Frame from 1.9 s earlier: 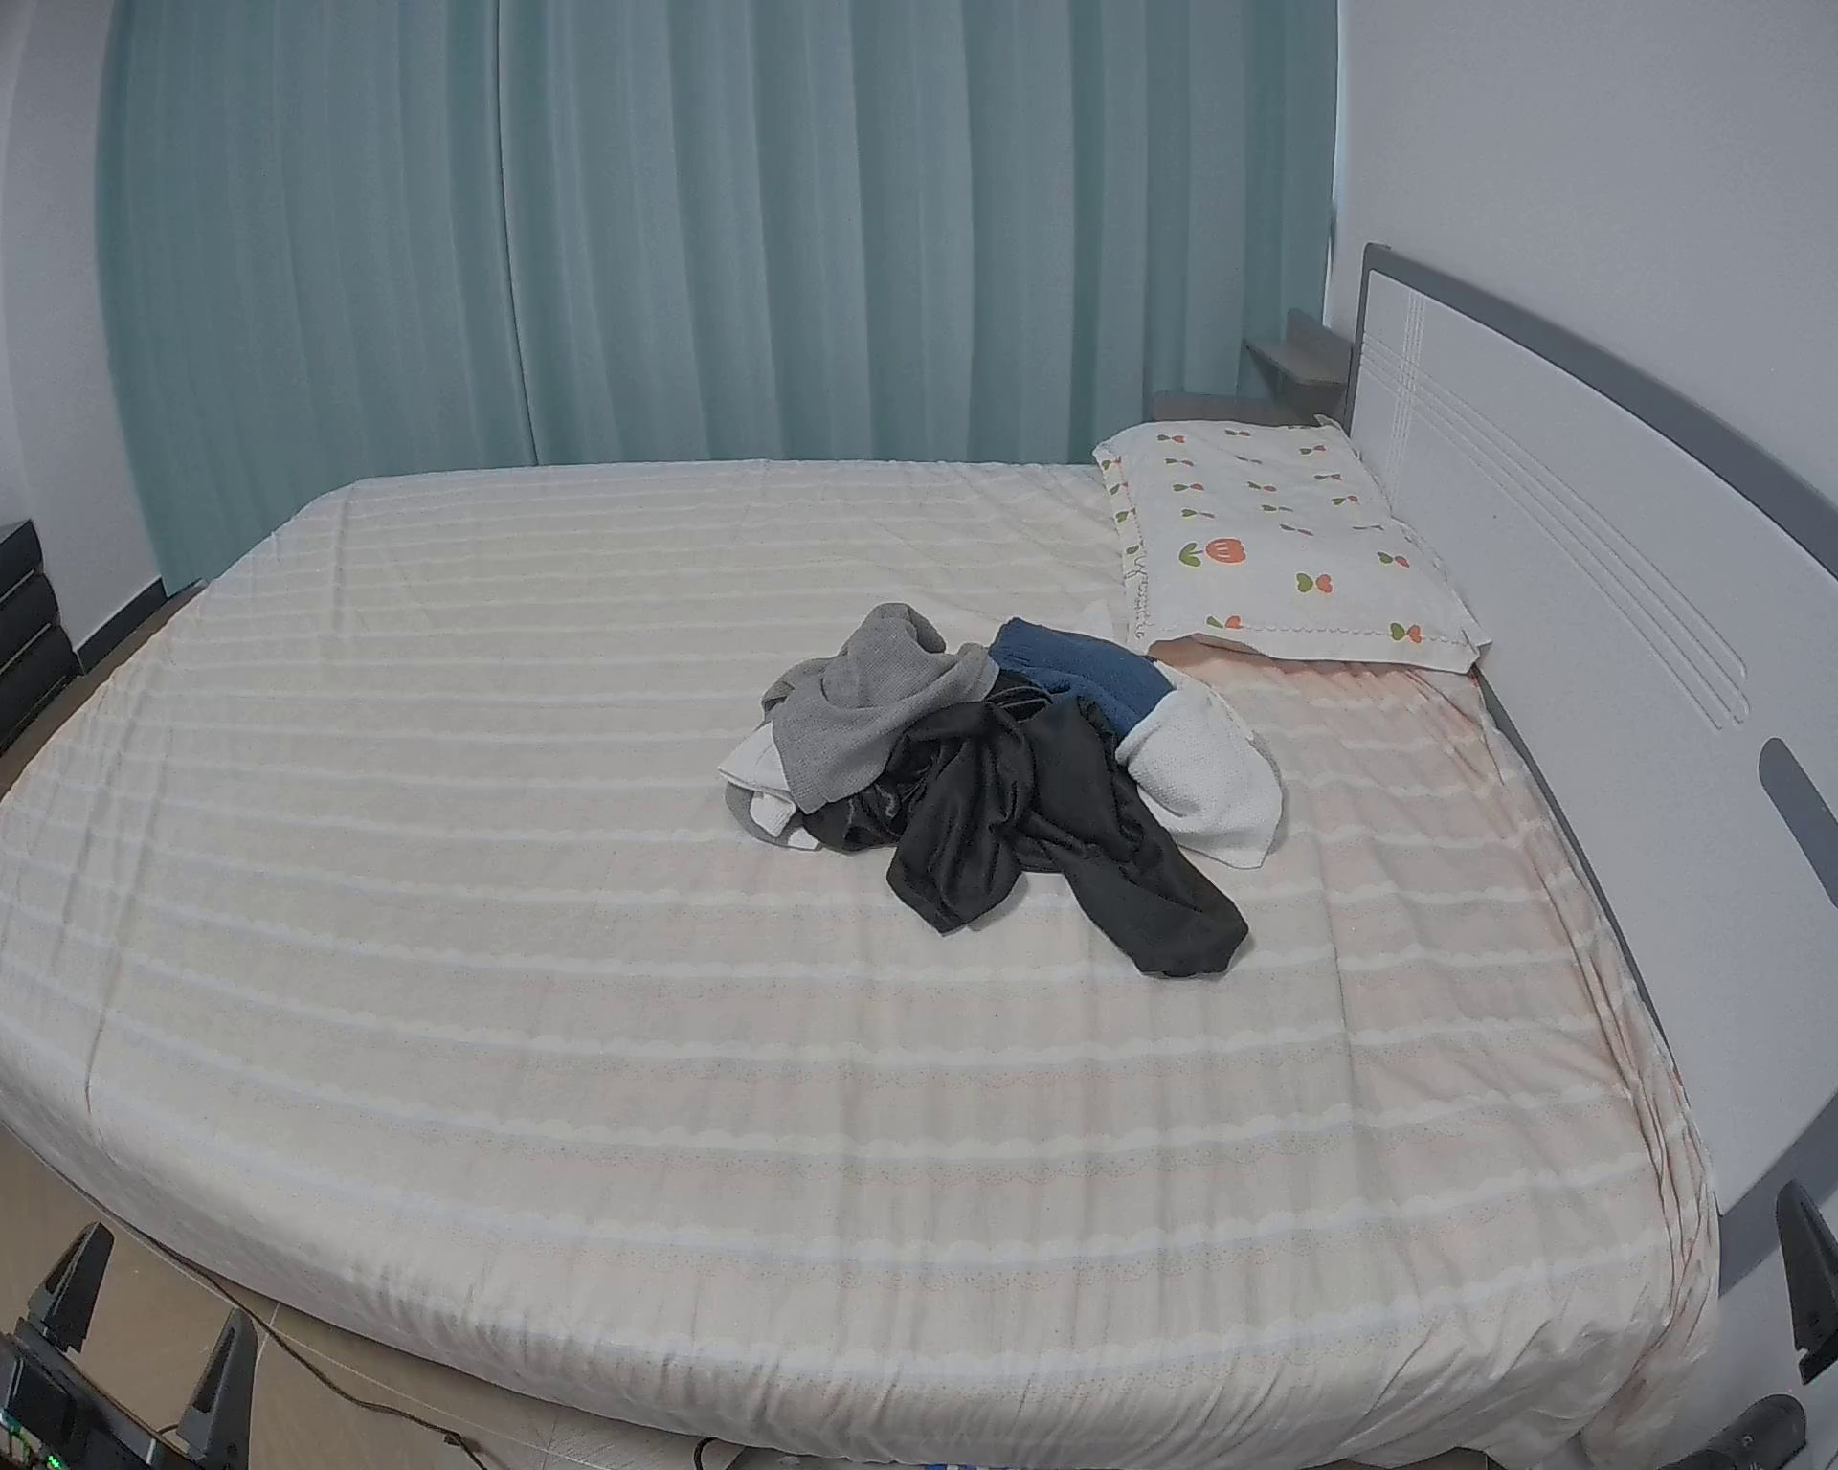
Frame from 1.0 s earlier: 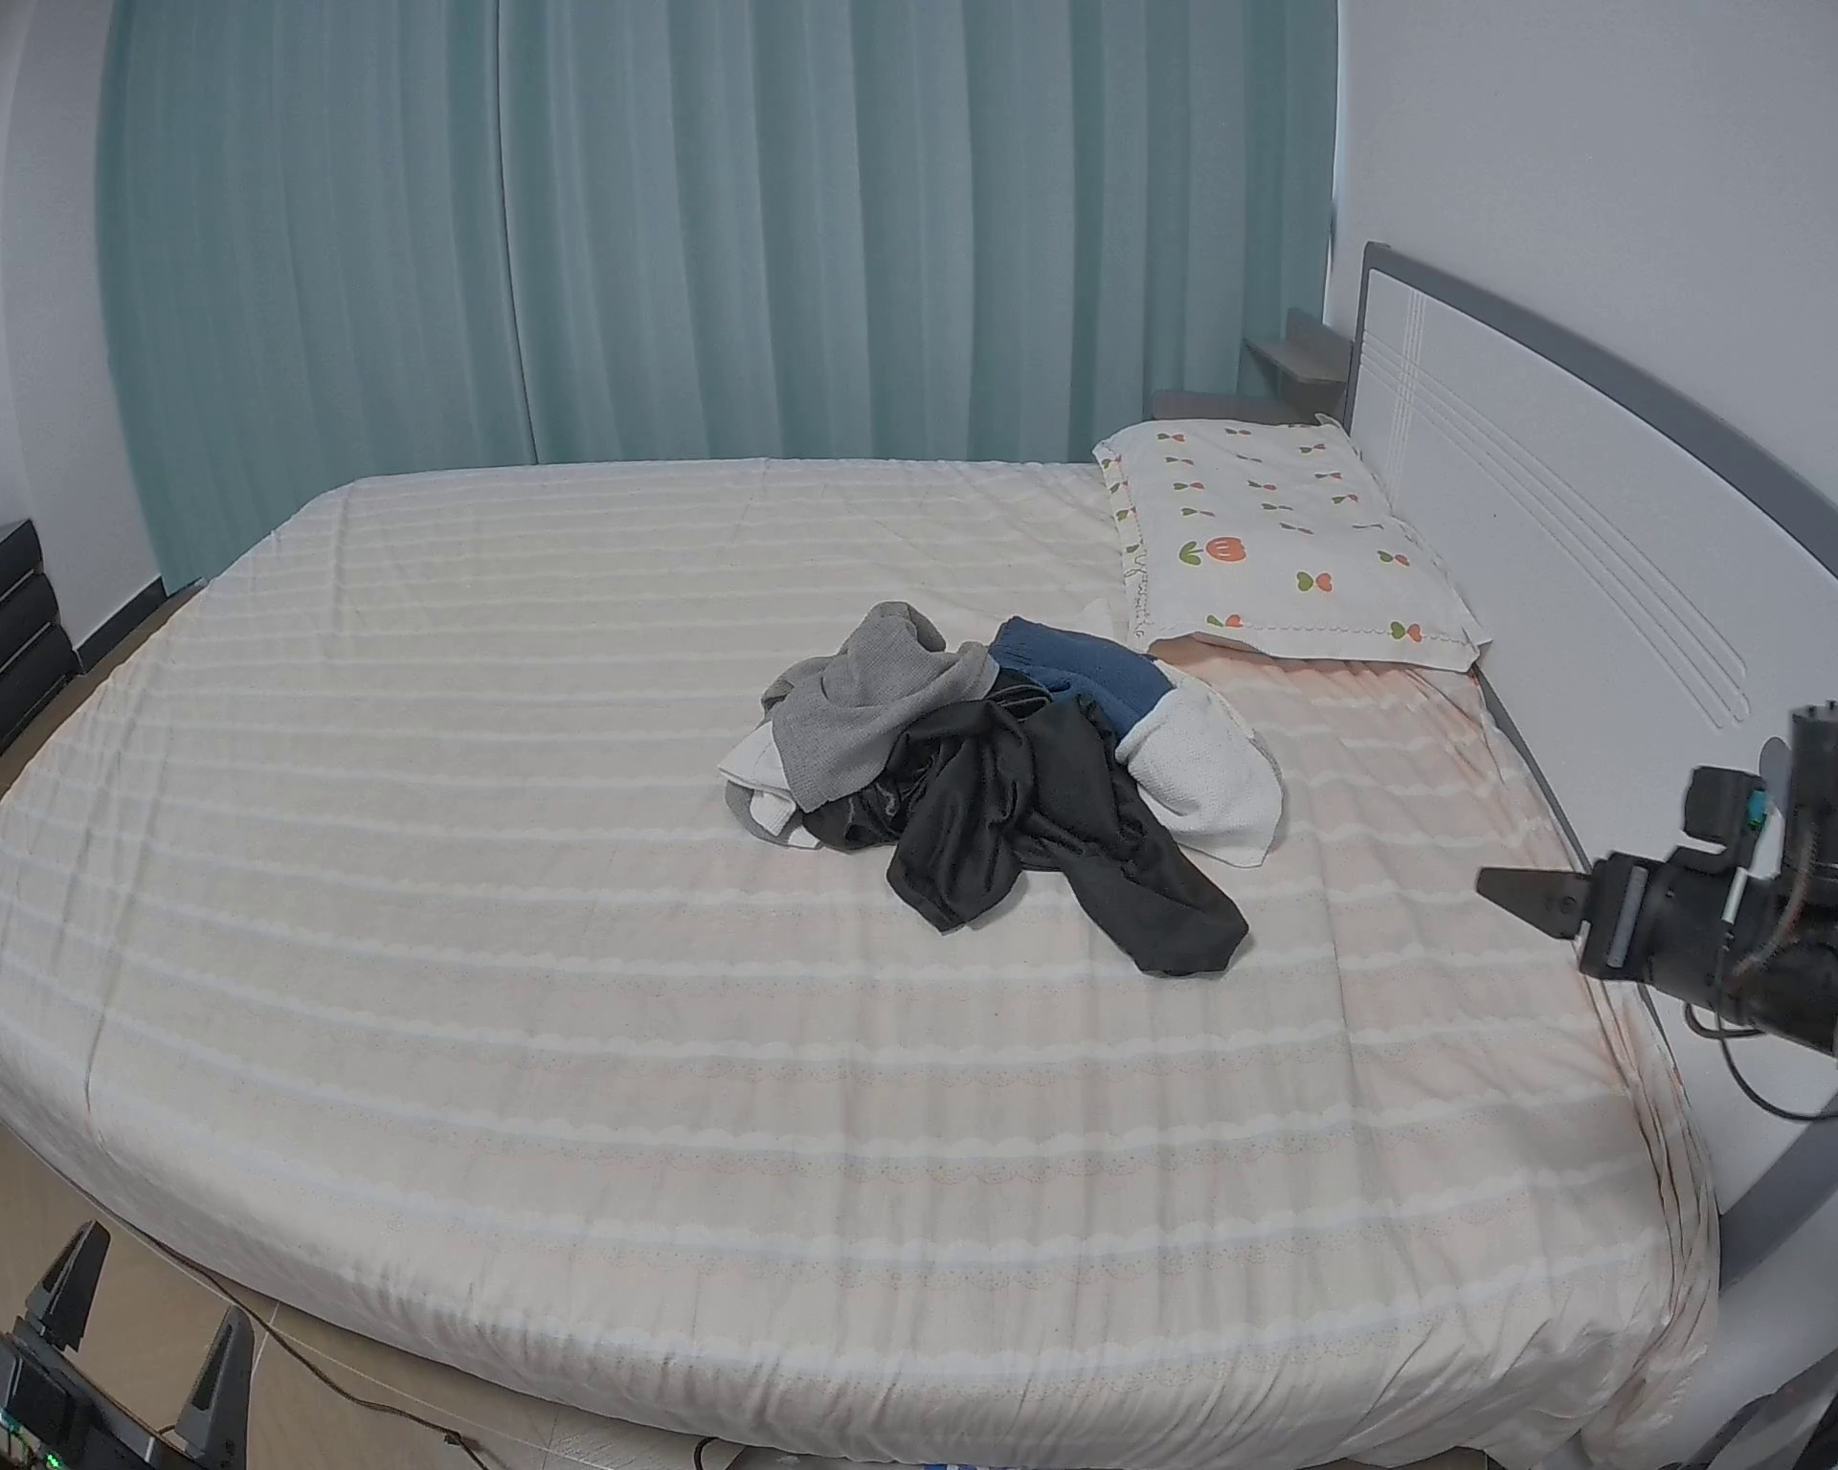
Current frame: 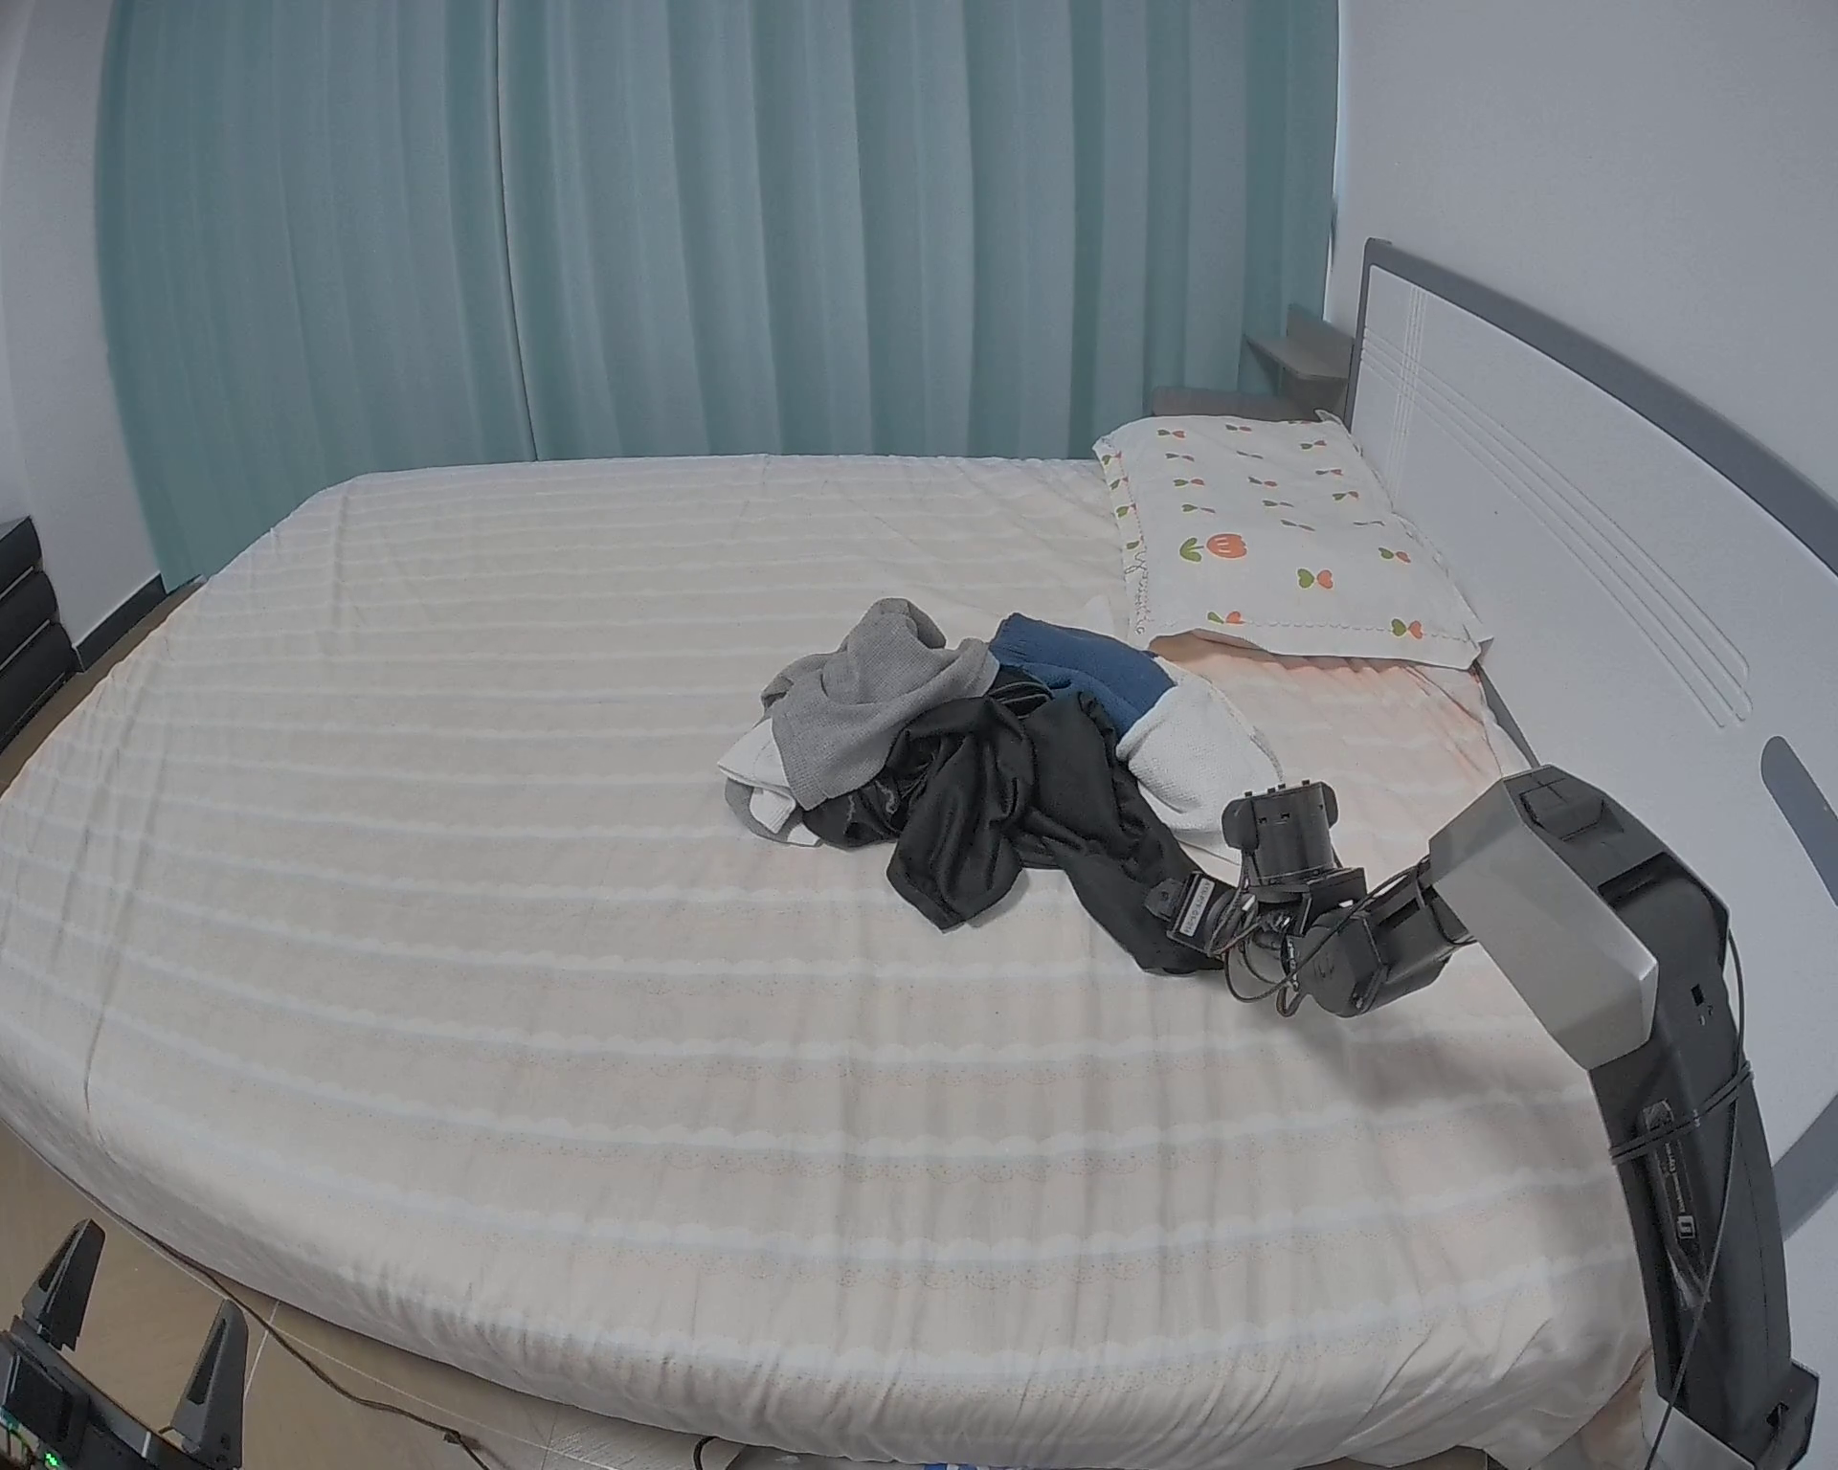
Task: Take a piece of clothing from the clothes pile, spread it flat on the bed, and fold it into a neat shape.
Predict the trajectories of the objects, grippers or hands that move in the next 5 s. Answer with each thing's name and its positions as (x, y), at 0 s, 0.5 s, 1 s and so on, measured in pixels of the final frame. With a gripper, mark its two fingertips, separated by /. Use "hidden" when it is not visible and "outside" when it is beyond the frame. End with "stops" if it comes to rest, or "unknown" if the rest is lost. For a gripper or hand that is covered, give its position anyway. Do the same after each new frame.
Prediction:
black T-shirt: (1051, 821) (1053, 823) (1060, 827) (1088, 844) (1170, 886) (1200, 935) (1206, 958) (1208, 976) (1210, 974) stops
robot's left gripper: (96, 1225)/(230, 1304) (97, 1225)/(230, 1304) (97, 1226)/(230, 1304) (97, 1225)/(230, 1304) outside/(106, 1133) (284, 910)/(419, 977) (661, 959)/(830, 1013) (833, 983)/(988, 1025) (900, 1007)/(1040, 1046) (912, 972)/(1041, 983) (895, 964)/(910, 963)
robot's right gripper: (1160, 887)/(1256, 932) (1194, 918)/(1201, 922) (1243, 925)/(1250, 929) (1280, 893)/(1286, 898) (1342, 699)/(1346, 707) (1381, 664)/(1383, 672) (1367, 684)/(1368, 693) (1380, 723)/(1381, 732) (1365, 679)/(1366, 688) (1400, 611)/(1401, 621) (1436, 593)/(1438, 603)

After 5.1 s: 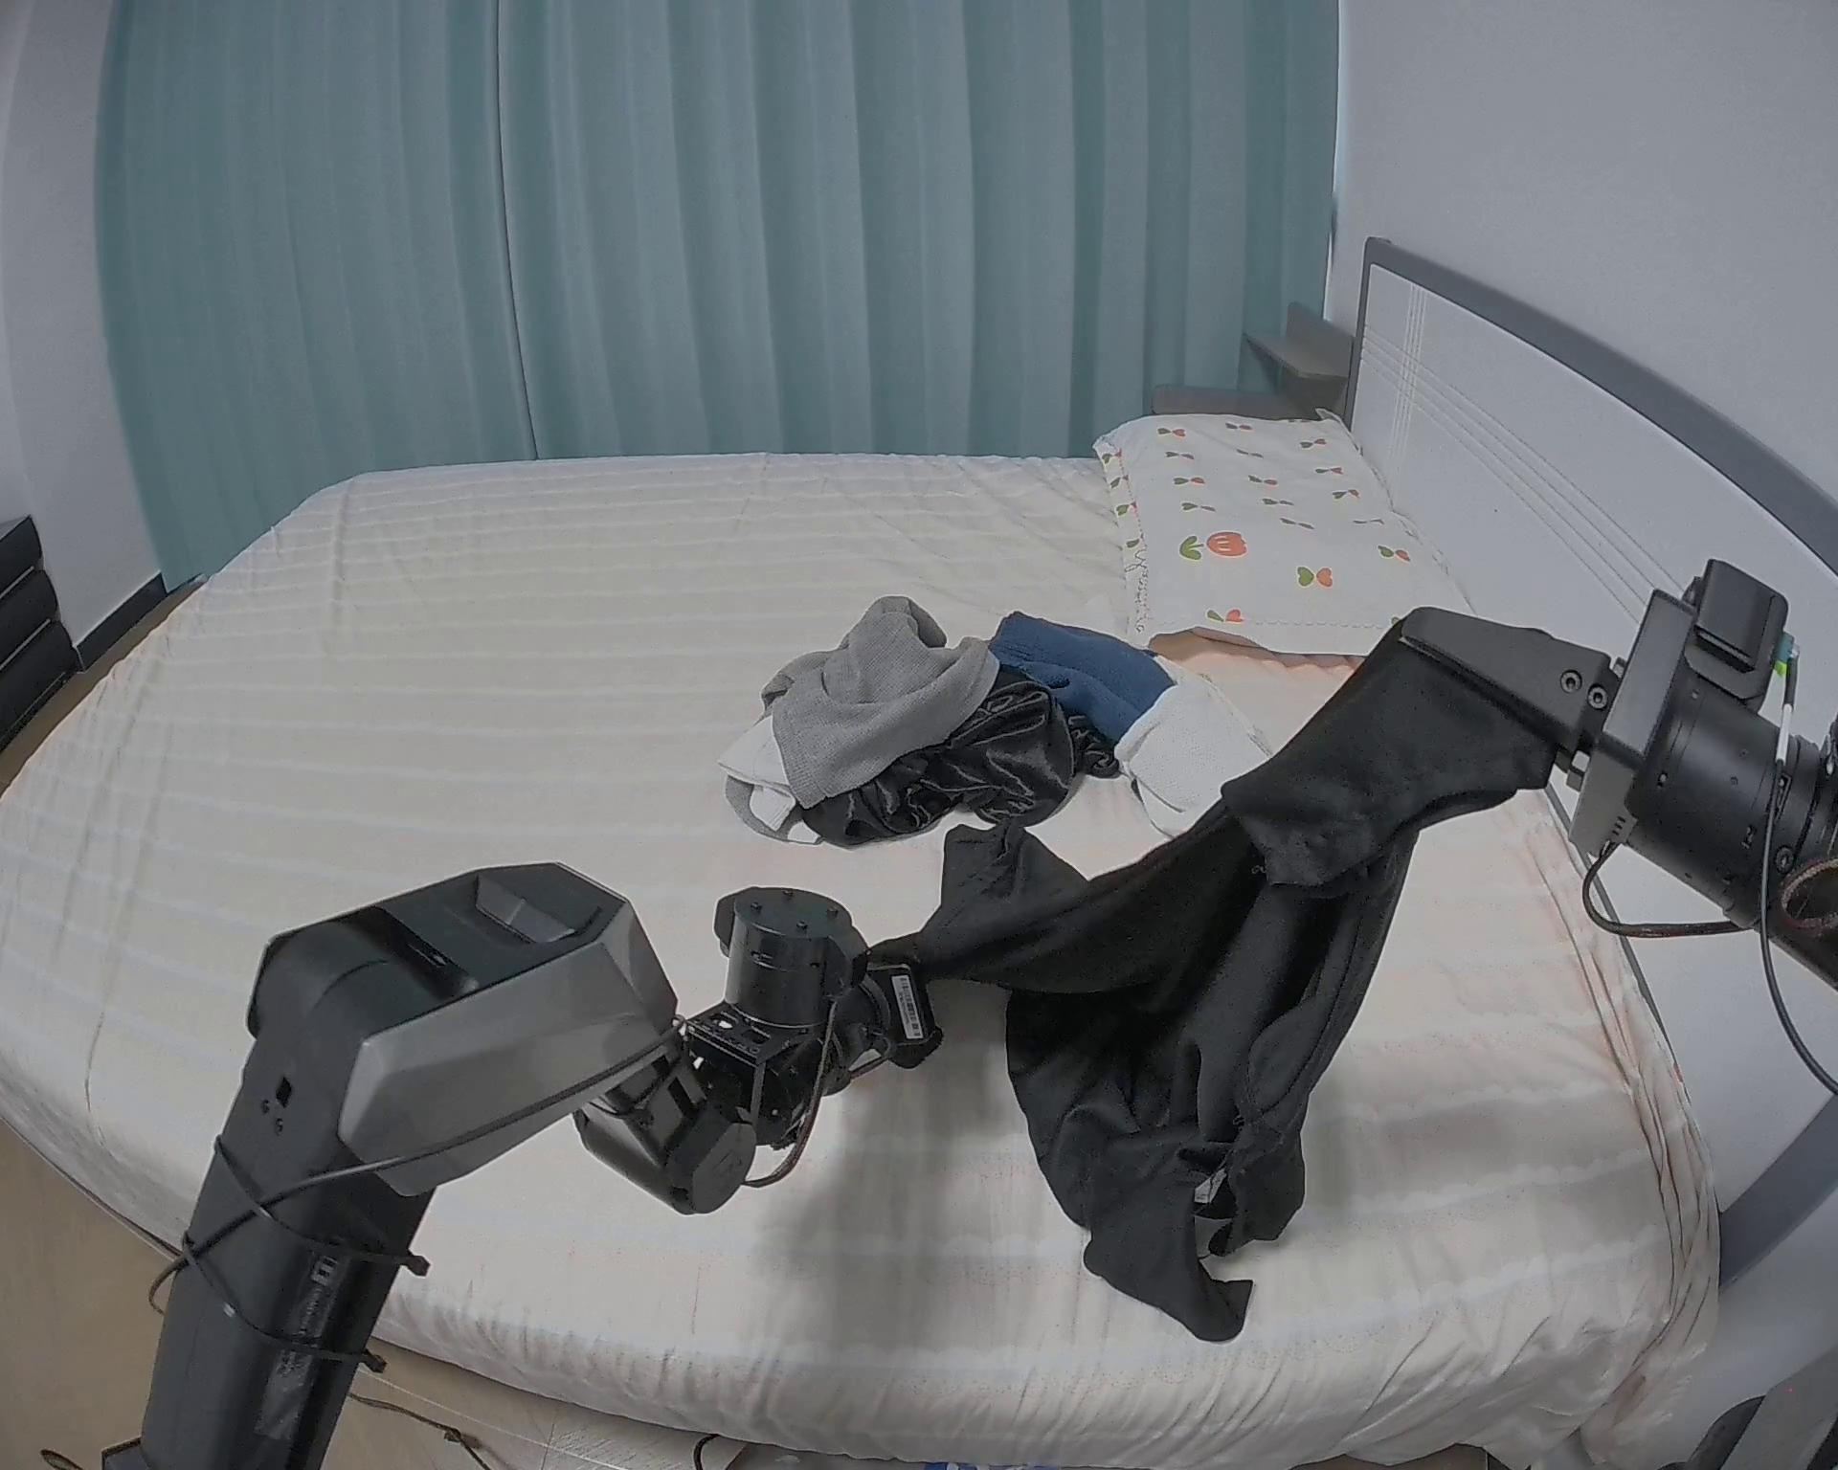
black T-shirt: (1212, 959) (1183, 870) (1034, 887) (1013, 1054) (1023, 1085) (1028, 1072) (1040, 1061) (1052, 1050) (1085, 1034) (1083, 1050) (1083, 1062)
robot's left gripper: (887, 958)/(897, 957) (801, 774)/(812, 770) (623, 657)/(631, 649) (622, 906)/(630, 899) (684, 1004)/(692, 999) (683, 1011)/(691, 1005) (676, 997)/(684, 990) (649, 944)/(656, 937) (629, 924)/(636, 916) stops
robot's right gripper: (1429, 599)/(1431, 609) (1427, 436)/(1430, 446) (1398, 484)/(1401, 493) (1354, 757)/(1358, 765) (1311, 823)/(1316, 831) (1297, 838)/(1302, 846) (1304, 831)/(1309, 838) (1314, 806)/(1319, 813) (1321, 746)/(1325, 755) stops

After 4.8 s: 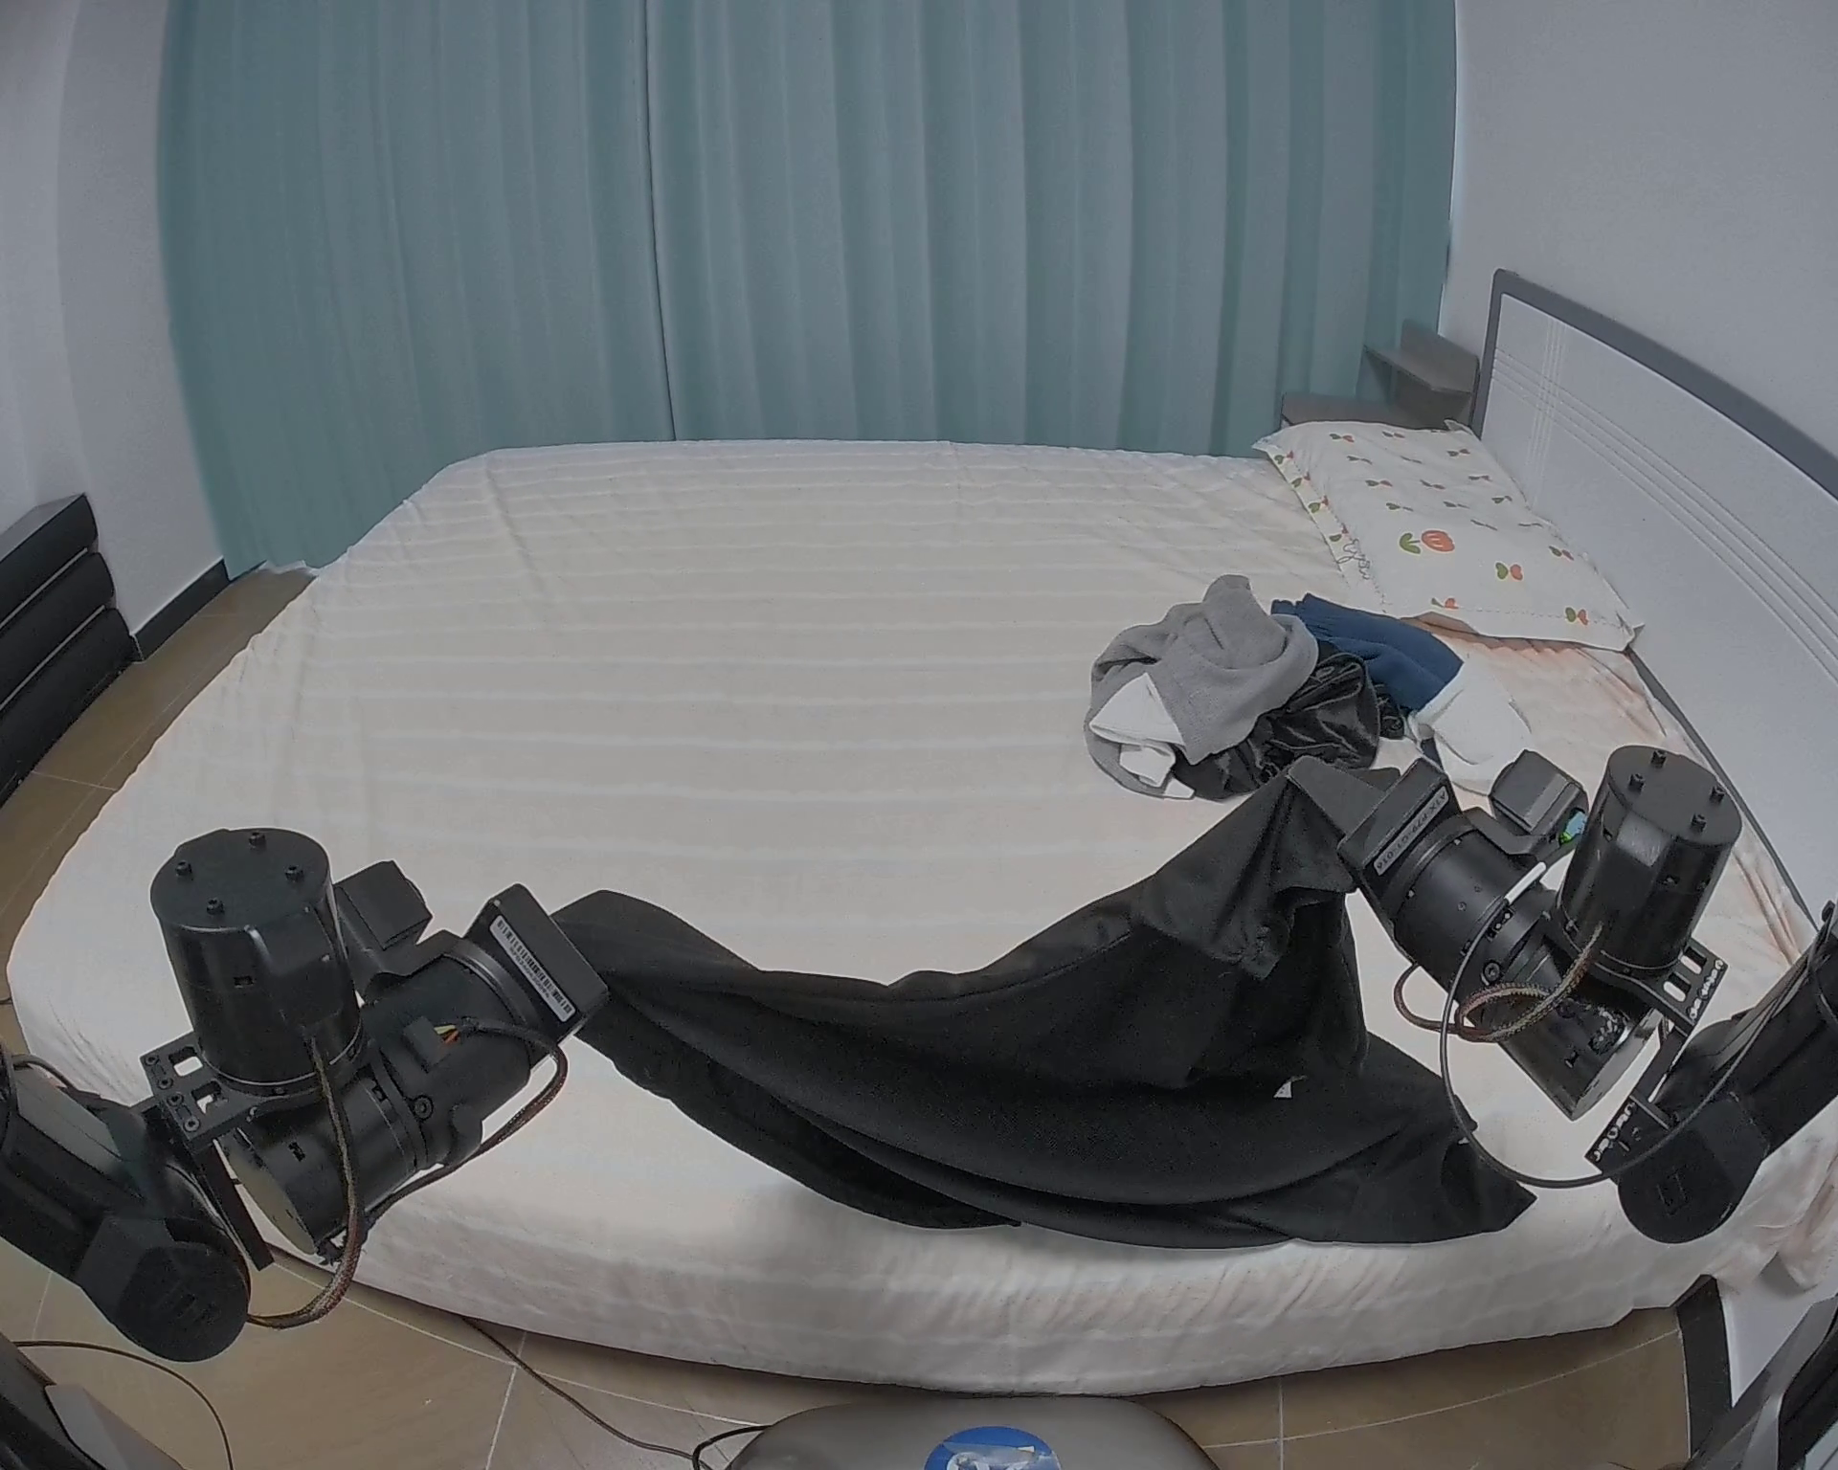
black T-shirt: (1083, 1059) (1083, 1065) (1068, 1077) (1048, 1082) (1043, 1088) (1061, 1006) (1079, 924) (1089, 892) (1094, 916) (1083, 1004) (1061, 1087)
robot's left gripper: (624, 918)/(631, 911) (620, 915)/(627, 908) (610, 903)/(617, 896) (601, 898)/(608, 890) (620, 916)/(627, 908) (612, 894)/(619, 887) (547, 820)/(556, 812) (540, 757)/(548, 748) (634, 761)/(644, 753) (716, 782)/(725, 775) (775, 850)/(782, 842)
robot's right gripper: (1310, 755)/(1315, 763) (1320, 720)/(1324, 728) (1320, 713)/(1323, 721) (1326, 706)/(1330, 714) (1355, 703)/(1358, 711) (1455, 696)/(1459, 705) (1626, 511)/(1627, 522) (1617, 385)/(1619, 396) (1538, 397)/(1542, 407) (1439, 455)/(1444, 463) (1334, 620)/(1344, 630)

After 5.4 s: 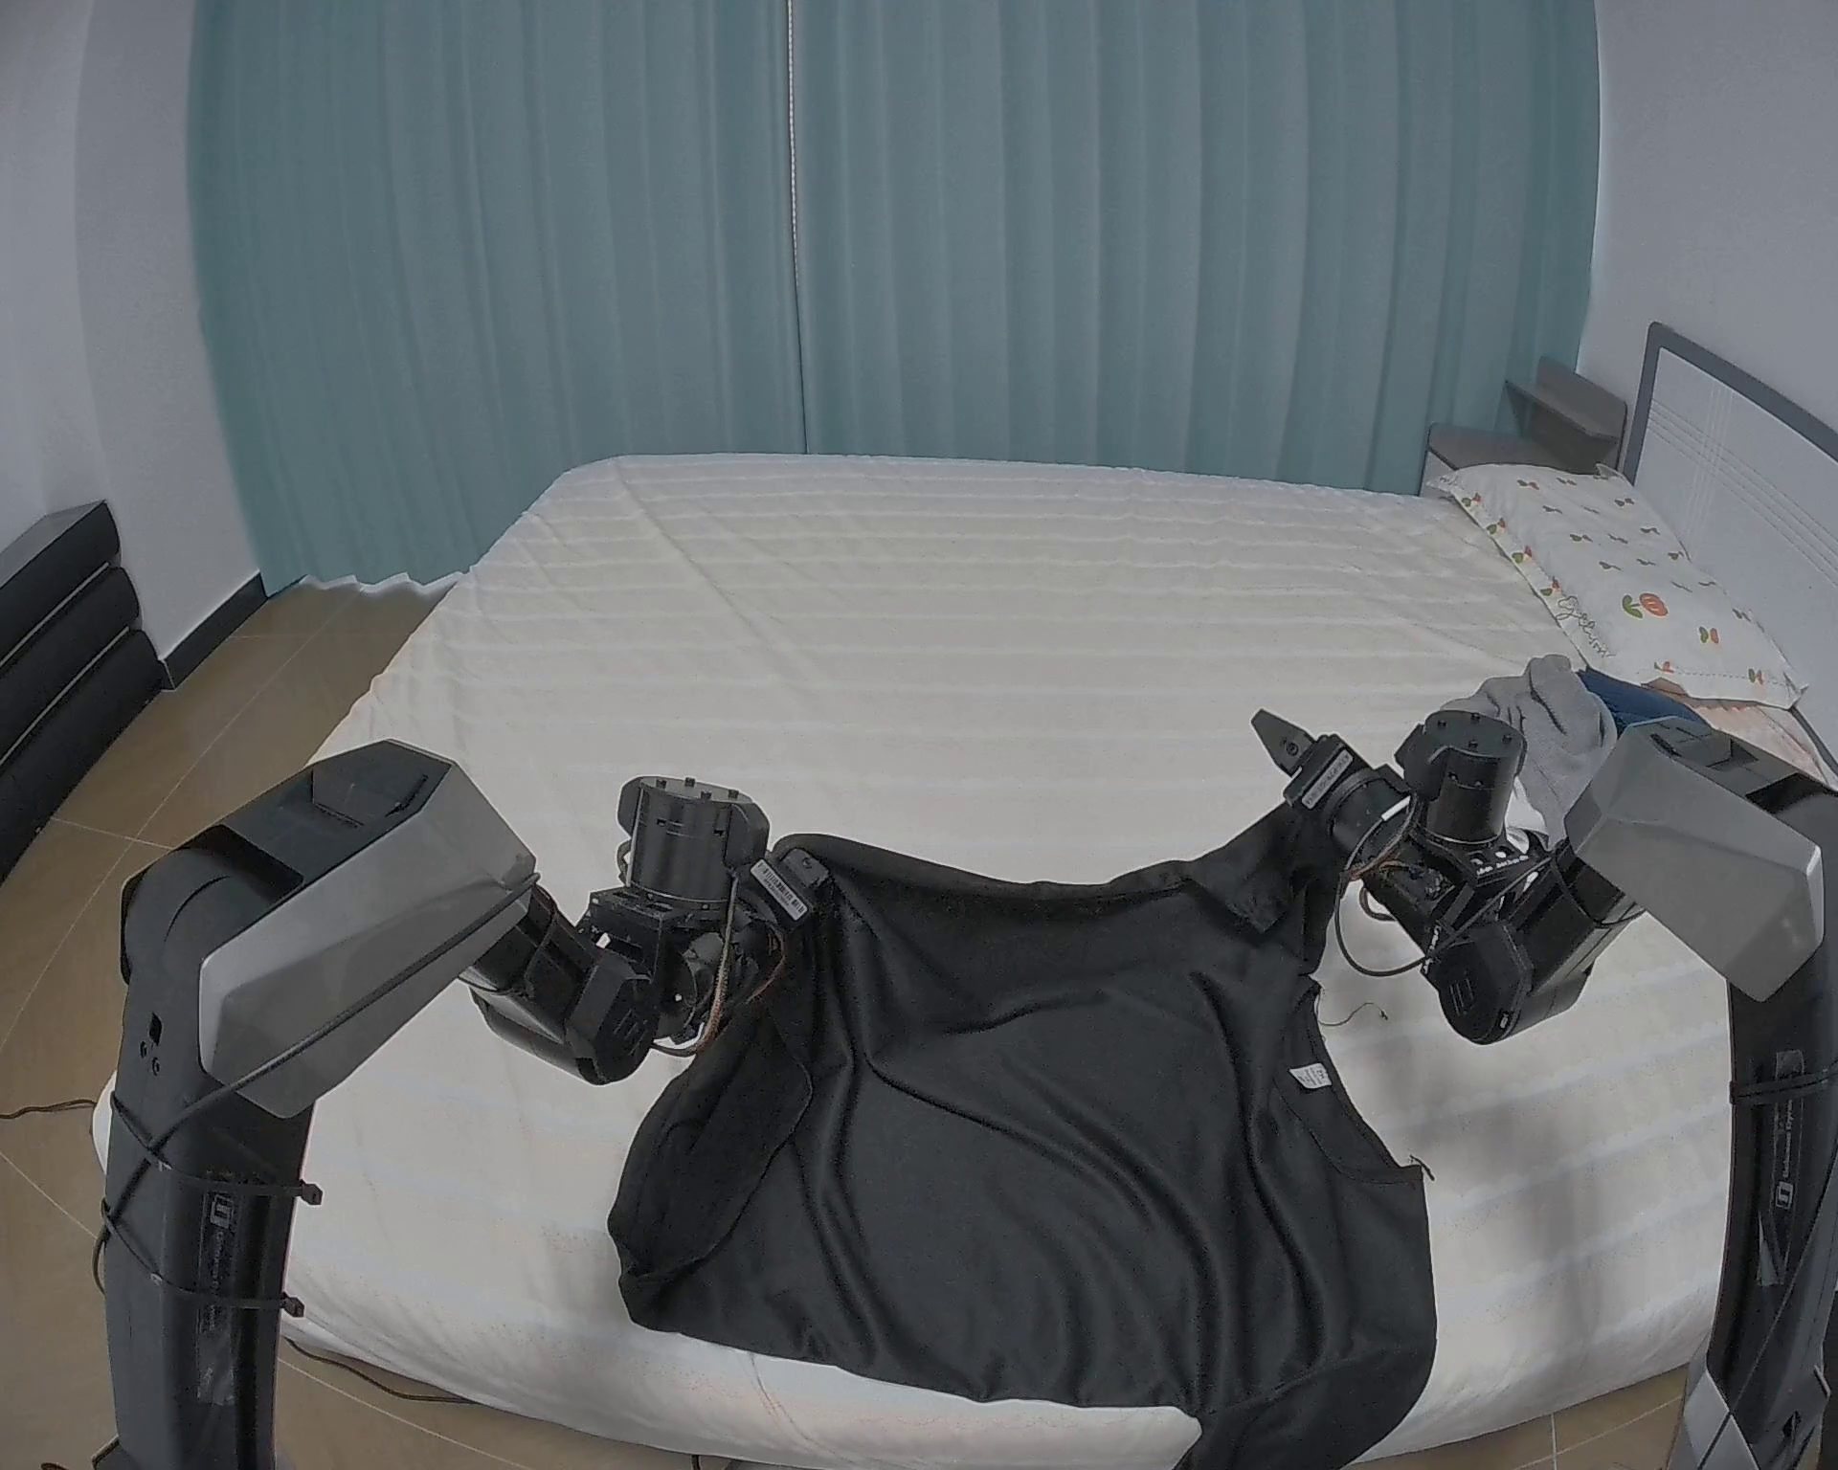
black T-shirt: (1051, 1143) (1050, 1148) (1048, 1154) (1049, 1134) (1050, 1114) (1051, 1094) stops
robot's left gripper: (726, 949)/(813, 862) (674, 1034)/(773, 960) (648, 1018)/(743, 933) (610, 1118)/(701, 1032) (601, 1176)/(695, 1095) (628, 1160)/(727, 1085) (654, 1165)/(660, 1161) (573, 1212)/(579, 1209) (597, 1177)/(625, 1157) (609, 1191)/(712, 1122) (642, 1180)/(647, 1176)
robot's right gripper: (1273, 708)/(1348, 776) (1294, 808)/(1371, 874) (1312, 889)/(1386, 965) (1334, 989)/(1406, 1070) (1339, 1053)/(1419, 1125) (1333, 1057)/(1415, 1126) (1336, 1068)/(1422, 1131) (1345, 1124)/(1440, 1169) (1340, 1145)/(1437, 1186) (1337, 1148)/(1434, 1189) (1339, 1164)/(1437, 1202)

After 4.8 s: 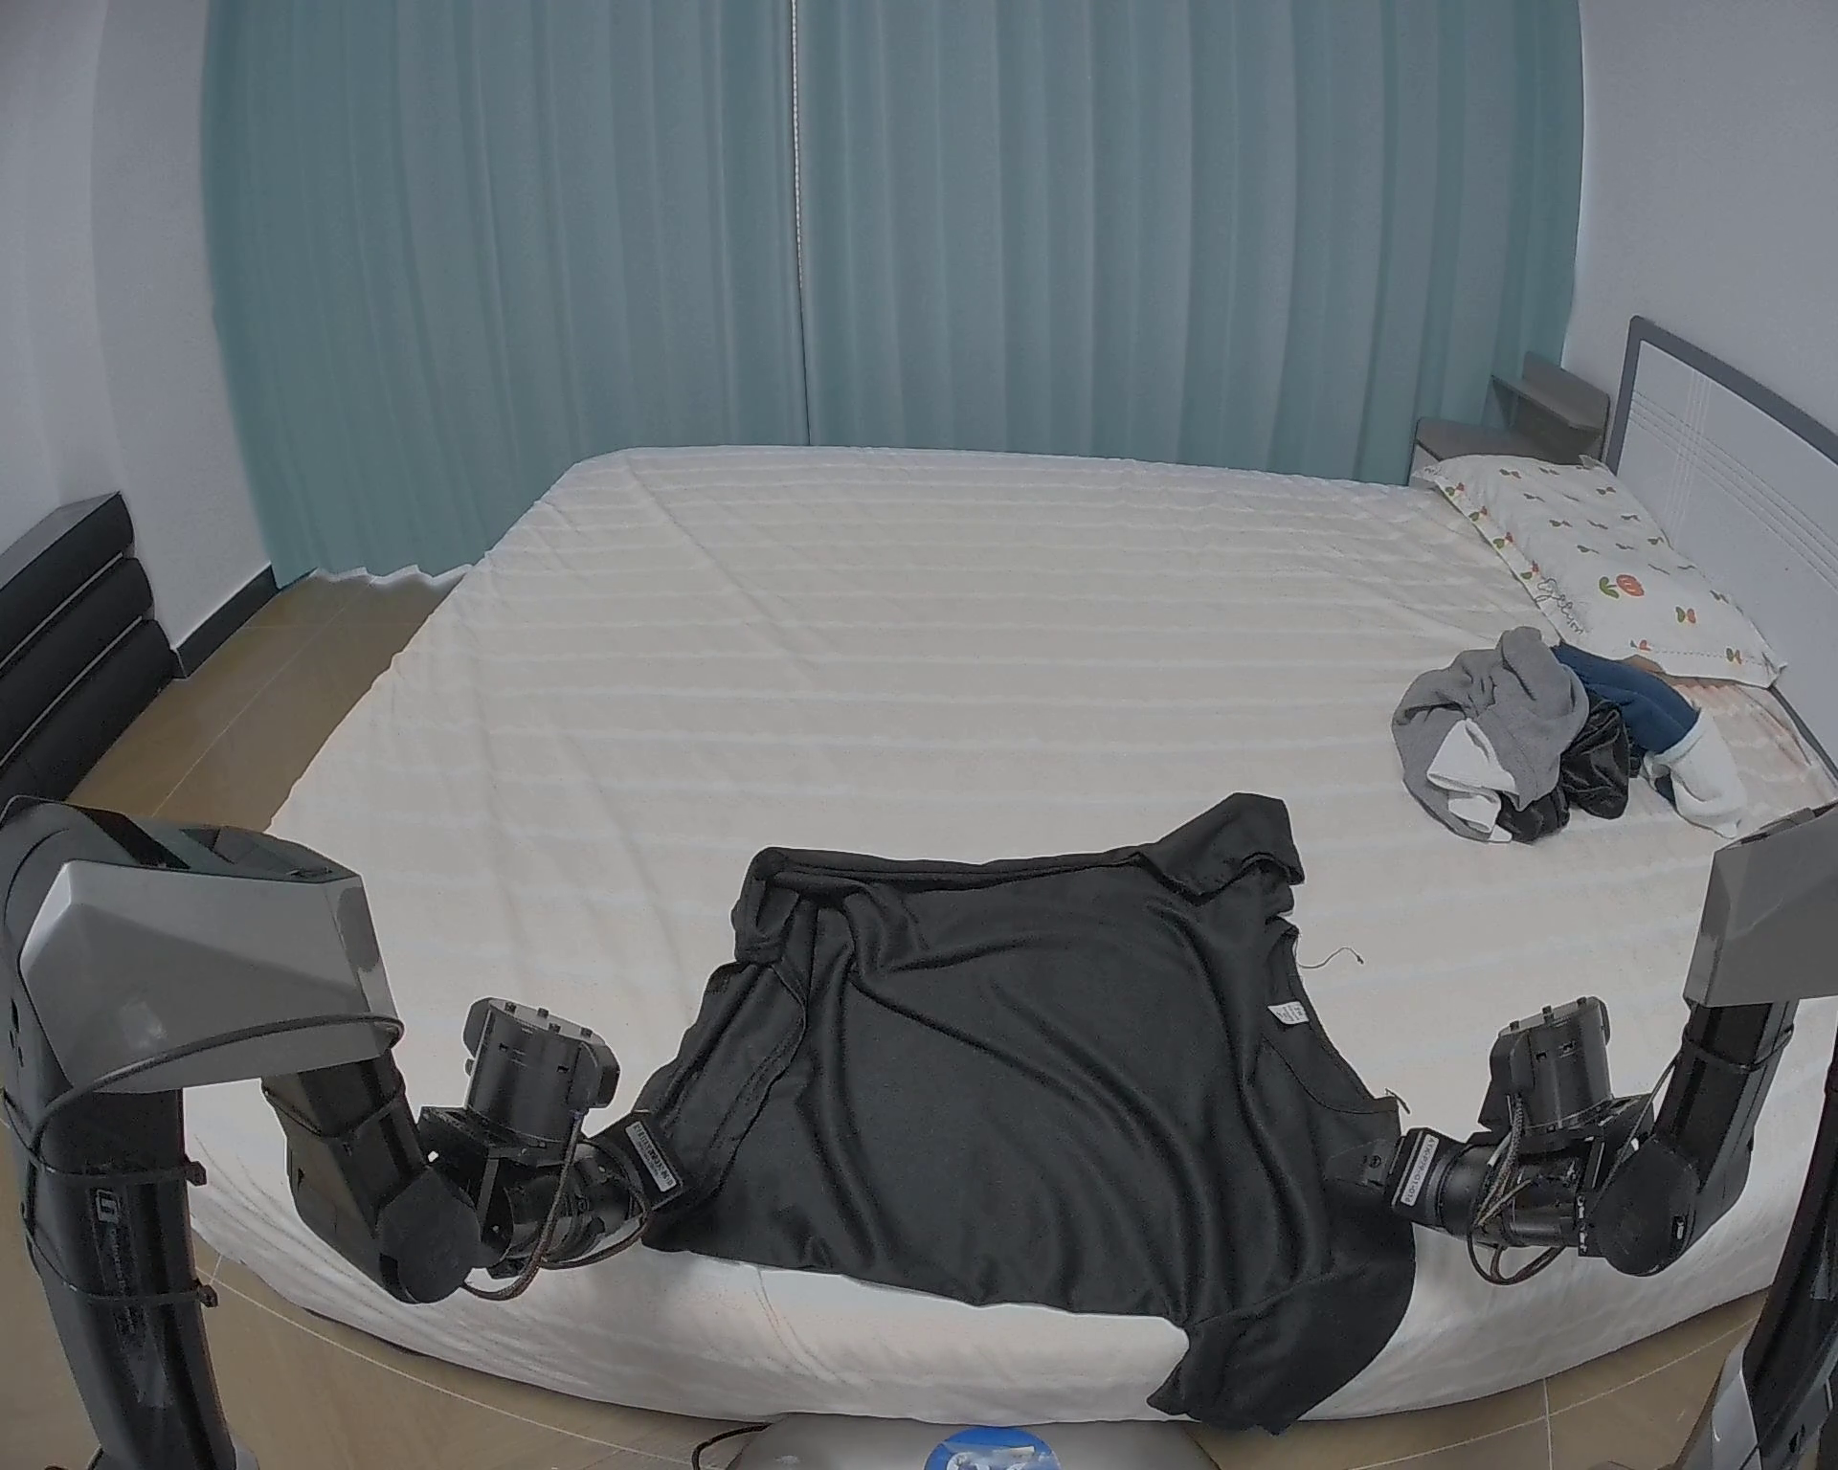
black T-shirt: (1051, 1094) (1050, 1095) (1046, 1103) (1043, 1112) (1044, 1113) (1045, 1114) (1043, 1144) (1039, 1192) stops
robot's left gripper: (642, 1181)/(679, 1159) (611, 1208)/(617, 1204) (589, 1237)/(595, 1234) (578, 1299)/(585, 1297) (547, 1311)/(638, 1285) (543, 1242)/(657, 1175) (562, 1185)/(666, 1106) (594, 1145)/(684, 1052) (628, 1117)/(717, 1027) (681, 1073)/(711, 1042) (648, 1041)/(652, 1036)
robot's right gripper: (1336, 1153)/(1434, 1194) (1328, 1188)/(1427, 1223) (1401, 1191)/(1406, 1193) (1478, 1159)/(1483, 1161) (1447, 1155)/(1498, 1166) (1459, 1052)/(1554, 1091) (1416, 1034)/(1510, 1080) (1380, 1055)/(1474, 1103) stops

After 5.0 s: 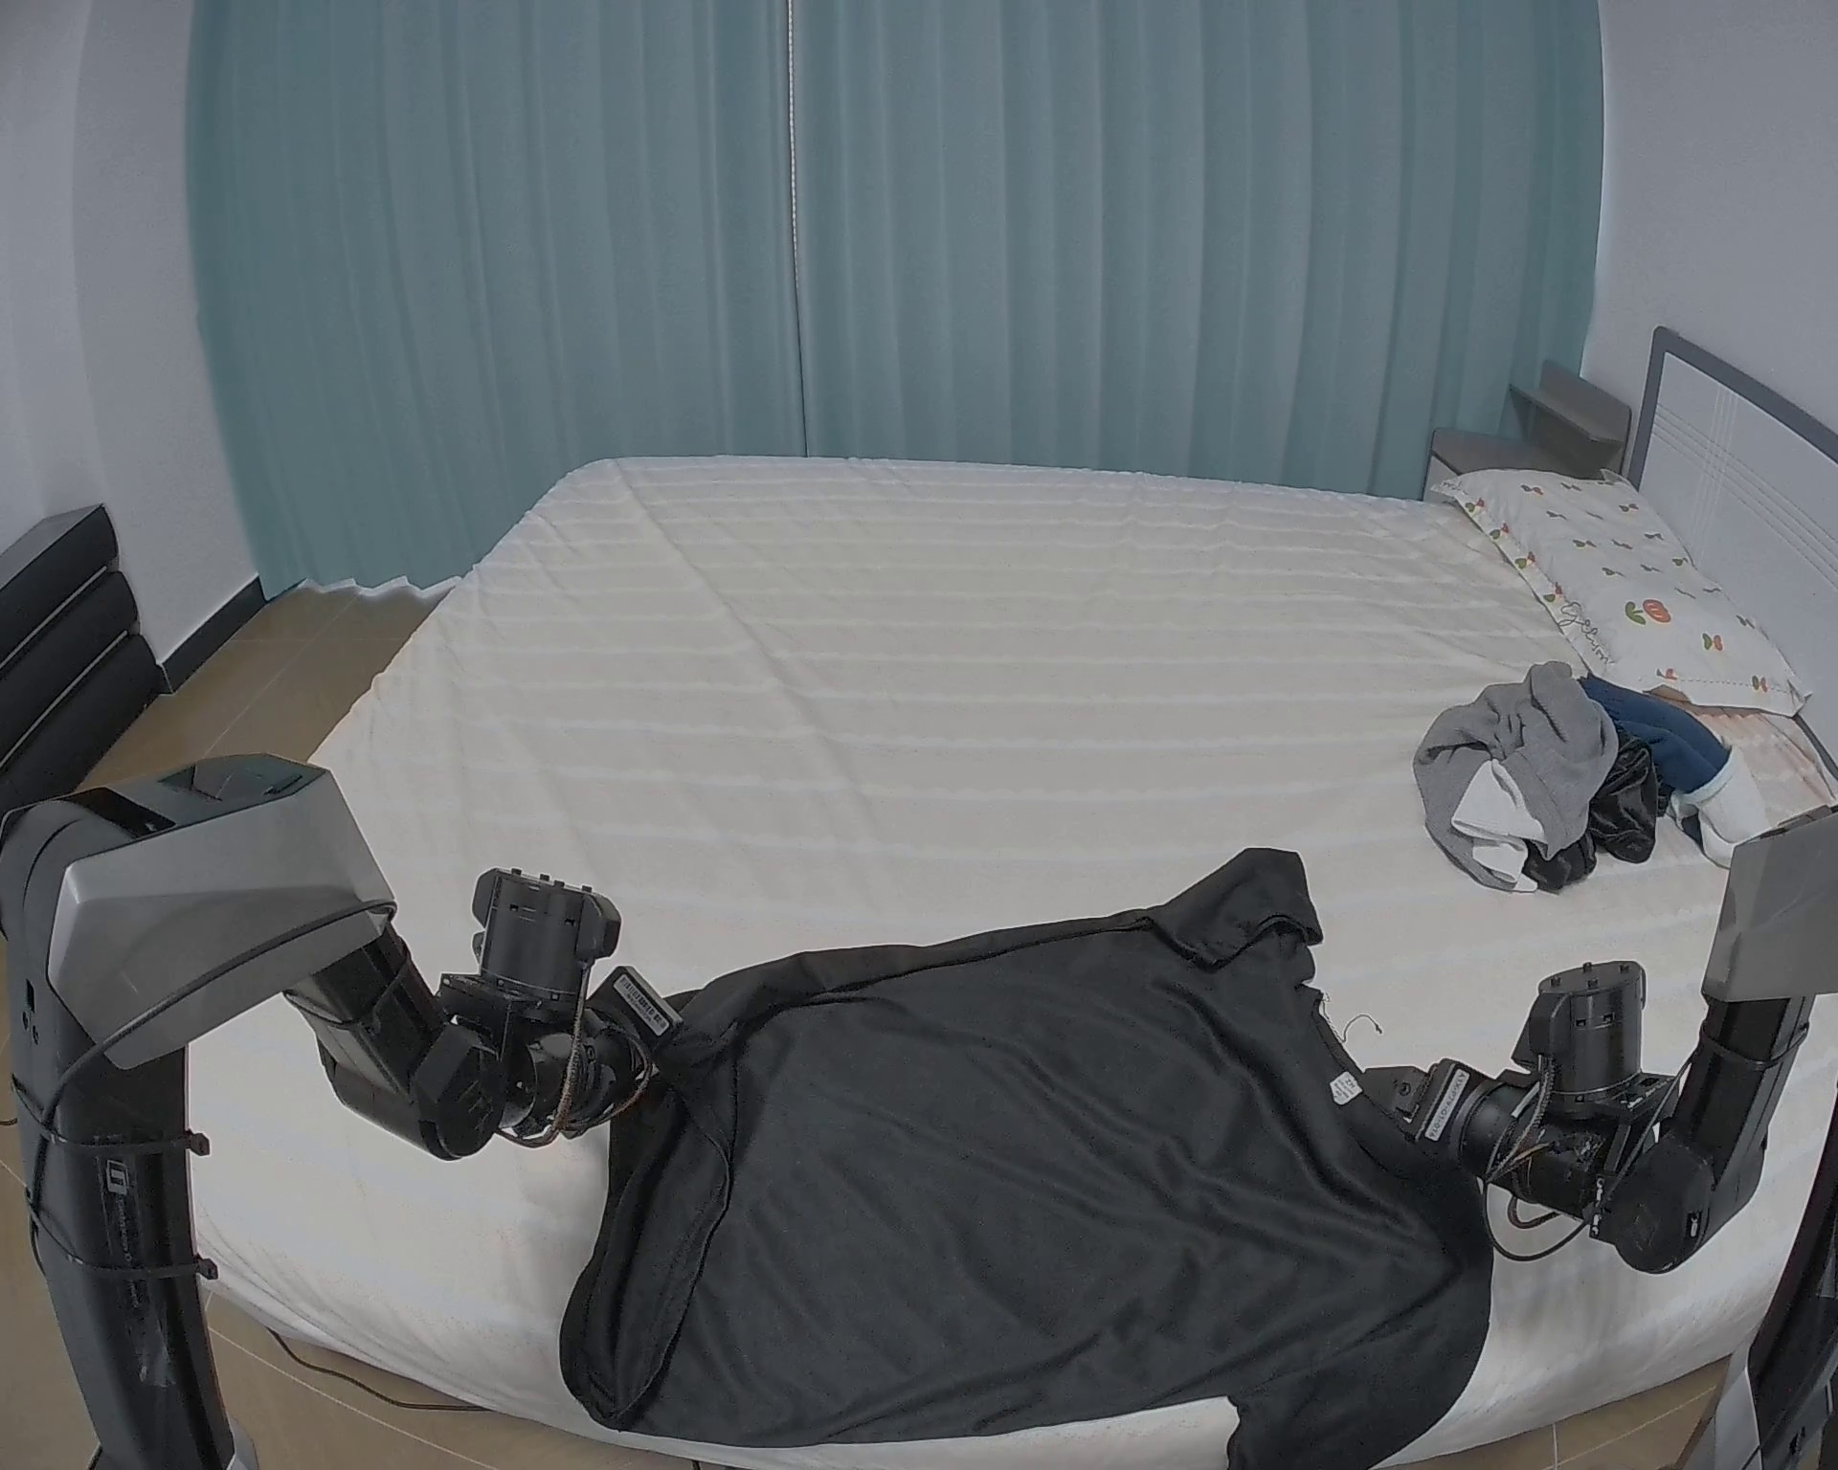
black T-shirt: (1034, 1200) (1034, 1200) (1034, 1200) (1028, 1191) (1022, 1182) (1015, 1173) (1009, 1167) (1011, 1171) (1011, 1161) (1011, 1133) (1011, 1120)
robot's left gripper: (648, 1041)/(652, 1036) (606, 1053)/(684, 956) (656, 1090)/(740, 989) (679, 1102)/(769, 1011) (678, 1001)/(683, 996) (632, 885)/(636, 879) (639, 838)/(643, 833) (595, 889)/(652, 796) (573, 974)/(627, 870) (575, 1066)/(631, 959) (581, 1082)/(634, 974)
robot's right gripper: (1372, 1065)/(1467, 1112) (1375, 1064)/(1469, 1111) (1376, 1061)/(1470, 1108) (1377, 1060)/(1470, 1107) (1377, 1058)/(1471, 1106) (1376, 1057)/(1470, 1105) (1377, 1031)/(1465, 1090) (1376, 999)/(1457, 1069) (1358, 961)/(1436, 1037) (1295, 914)/(1376, 991) (1230, 855)/(1308, 935)

